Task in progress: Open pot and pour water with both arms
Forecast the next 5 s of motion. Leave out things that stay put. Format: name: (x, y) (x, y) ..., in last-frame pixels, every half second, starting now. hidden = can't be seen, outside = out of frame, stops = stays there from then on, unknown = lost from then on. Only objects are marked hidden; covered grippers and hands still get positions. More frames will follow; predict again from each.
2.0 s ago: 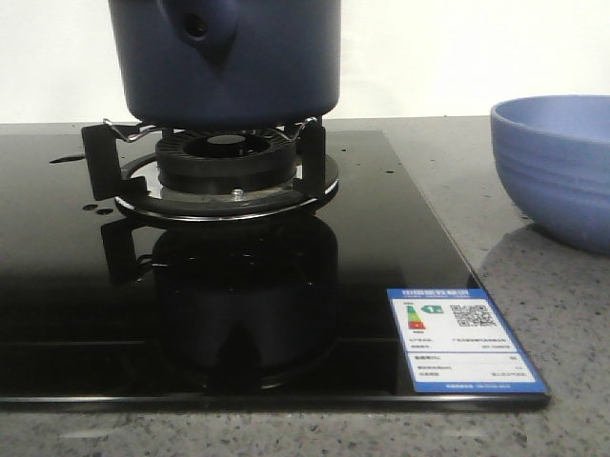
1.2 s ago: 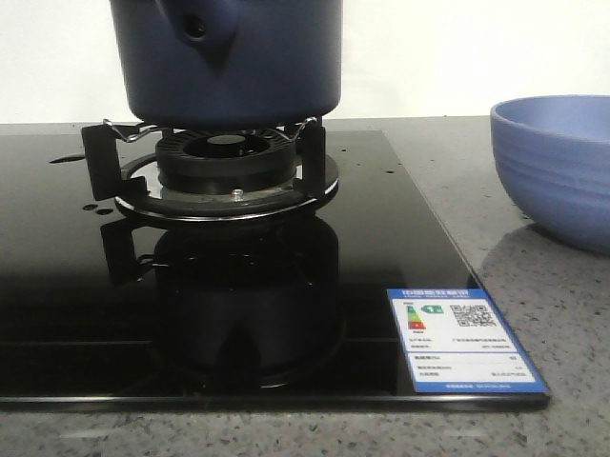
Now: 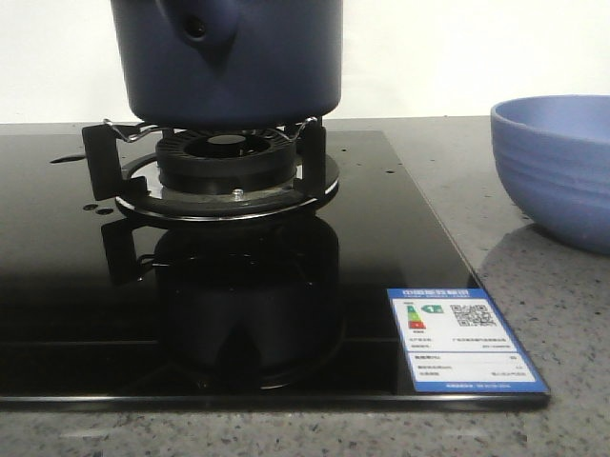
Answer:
light blue bowl: (560, 169) (560, 169) (560, 169) (560, 169) (560, 169) (560, 169) (560, 169) (560, 169) (558, 152) hidden hidden

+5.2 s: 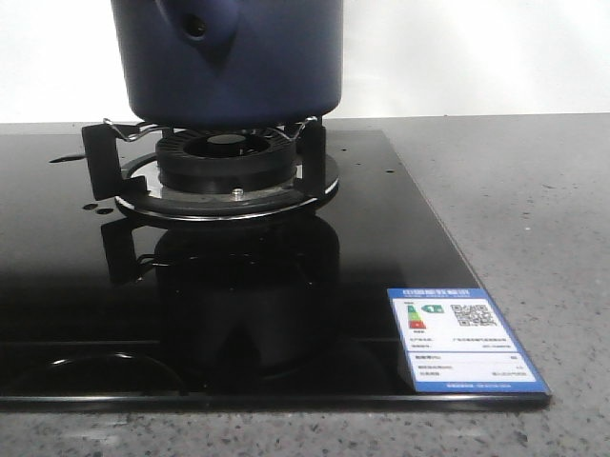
light blue bowl: hidden hidden hidden hidden hidden hidden hidden hidden (546, 59) (564, 151) (570, 168)

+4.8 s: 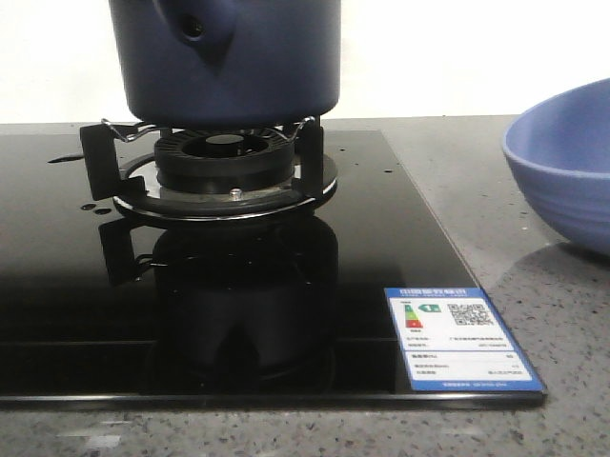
light blue bowl: (566, 166) (576, 171) stops

